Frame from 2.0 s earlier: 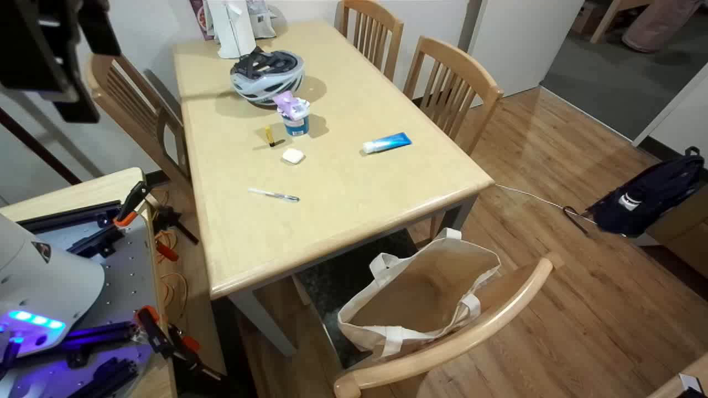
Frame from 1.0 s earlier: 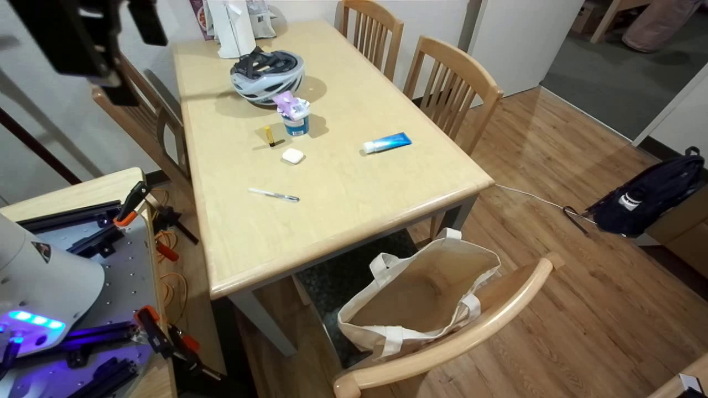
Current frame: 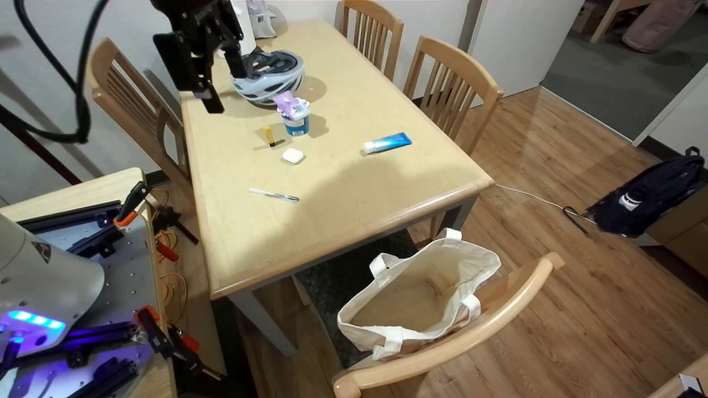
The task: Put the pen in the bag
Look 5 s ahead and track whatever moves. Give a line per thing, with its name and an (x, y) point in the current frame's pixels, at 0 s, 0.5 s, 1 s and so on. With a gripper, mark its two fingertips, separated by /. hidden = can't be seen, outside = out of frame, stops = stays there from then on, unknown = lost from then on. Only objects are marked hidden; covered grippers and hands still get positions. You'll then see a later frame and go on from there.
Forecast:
gripper: (218, 111)/(241, 80) (237, 142)/(259, 111) (256, 157)/(272, 127) (265, 149)/(273, 120) (250, 184)/(262, 156) (244, 191)/(259, 165) (251, 200)/(273, 177) (236, 185)/(268, 170) (241, 188)/(271, 173) (247, 199)/(273, 181) (256, 197)/(272, 184)

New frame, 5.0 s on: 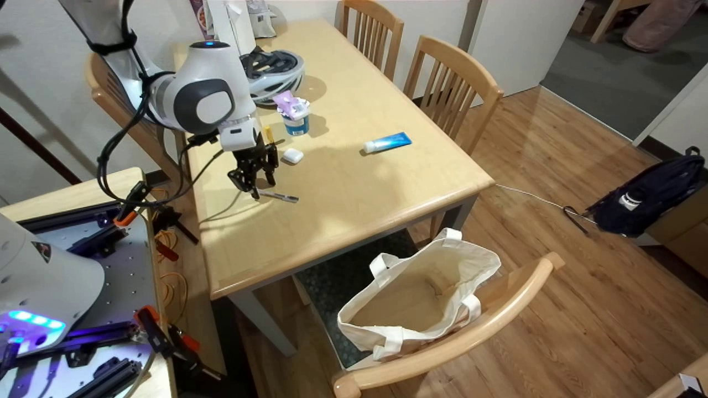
white pen with dark cap: (273, 195) (275, 193) (278, 201) (298, 212) (318, 222) (329, 233) (322, 246) (339, 267) (350, 277) (348, 276) (361, 283)
gripper: (256, 197)/(272, 184) (266, 190)/(270, 186) (272, 201)/(275, 199) (289, 200)/(292, 198) (299, 211)/(301, 209) (316, 225)/(318, 221) (297, 231)/(298, 227) (338, 283)/(340, 279) (326, 266)/(327, 261) (332, 277)/(333, 272) (331, 268)/(332, 263)

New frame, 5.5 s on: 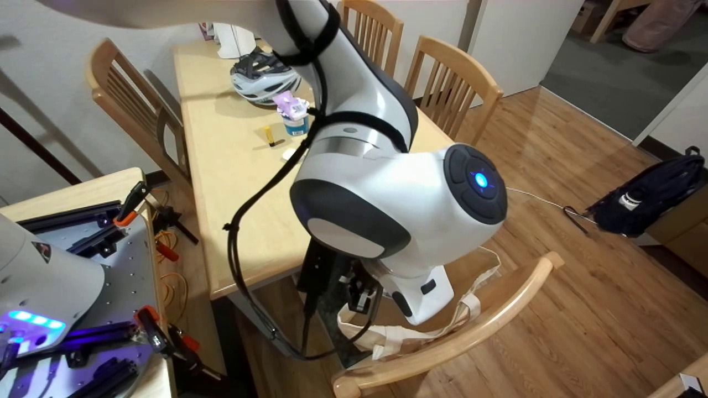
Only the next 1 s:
gripper: (349, 286)/(350, 281) (365, 292)/(369, 280) (389, 304)/(403, 270)

